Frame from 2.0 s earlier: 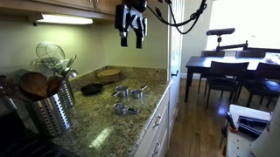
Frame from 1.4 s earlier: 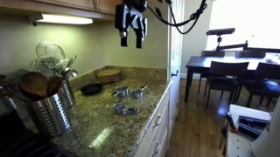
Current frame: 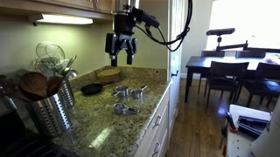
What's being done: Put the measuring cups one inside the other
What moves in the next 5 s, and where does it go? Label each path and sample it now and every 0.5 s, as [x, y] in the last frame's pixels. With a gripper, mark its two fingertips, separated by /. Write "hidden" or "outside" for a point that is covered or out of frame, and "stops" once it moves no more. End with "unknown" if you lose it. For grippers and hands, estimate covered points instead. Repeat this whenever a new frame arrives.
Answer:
gripper: [128, 64]/[115, 66] [124, 73]/[110, 78] [127, 86]/[115, 92] [126, 95]/[114, 101] [123, 97]/[111, 103] [123, 100]/[111, 107] [124, 102]/[113, 109] [125, 103]/[113, 110] [127, 107]/[116, 114] [125, 108]/[118, 113] [126, 107]/[119, 112]

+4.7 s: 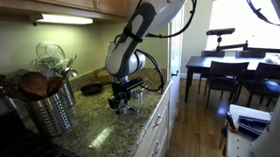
small steel measuring cup: [125, 109] [127, 100] [132, 93] [137, 86] [140, 84] [139, 87] [139, 89] [139, 90] [139, 92] stops
gripper: [125, 108]/[118, 113] [127, 101]/[120, 106] [132, 90]/[126, 94] [139, 86]/[132, 90] [142, 84]/[136, 88] [140, 87]/[133, 90] [141, 89]/[134, 91] [142, 89]/[135, 92] [143, 87]/[132, 91] [143, 86]/[132, 90] [146, 83]/[137, 87]

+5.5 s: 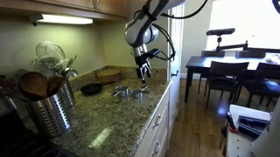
gripper: [149, 77]/[145, 83] [150, 76]/[148, 81] [148, 77]/[148, 83] [147, 80]/[148, 86] [144, 81]/[147, 87] [140, 82]/[144, 88] [139, 84]/[143, 89] [140, 86]/[143, 89] [139, 84]/[142, 88] [136, 82]/[141, 87] [134, 85]/[141, 89]

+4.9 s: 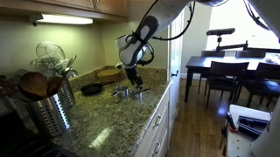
small steel measuring cup: [139, 92] [138, 92] [137, 92] [135, 91] [136, 90] [136, 89] [136, 89] [136, 89] [136, 87] [135, 85] [132, 82]
medium steel measuring cup: [137, 94] [137, 94] [136, 94] [135, 93] [136, 91] [136, 90] [136, 90] [136, 89] [135, 88] [135, 86] [132, 83]
gripper: [134, 85]/[141, 88] [136, 87]/[142, 90] [139, 89]/[142, 90] [141, 89]/[143, 90] [142, 88]/[144, 90] [144, 88]/[145, 89] [143, 87]/[144, 89] [143, 87]/[144, 89] [143, 86]/[144, 88] [142, 85]/[142, 86] [140, 83]/[140, 84]

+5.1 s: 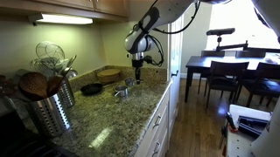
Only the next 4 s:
small steel measuring cup: [132, 81] [128, 80] [125, 80] [123, 81] [122, 83] [122, 85] [123, 87] stops
medium steel measuring cup: [131, 82] [128, 81] [125, 81] [123, 82] [122, 84] [122, 86] [122, 88] stops
gripper: [139, 82]/[139, 84] [135, 81]/[135, 83] [133, 81]/[132, 83] [130, 82]/[130, 84] [129, 85]/[129, 86] [130, 86]/[130, 88] [131, 87]/[131, 88] [131, 85]/[131, 88] [131, 83]/[130, 87]

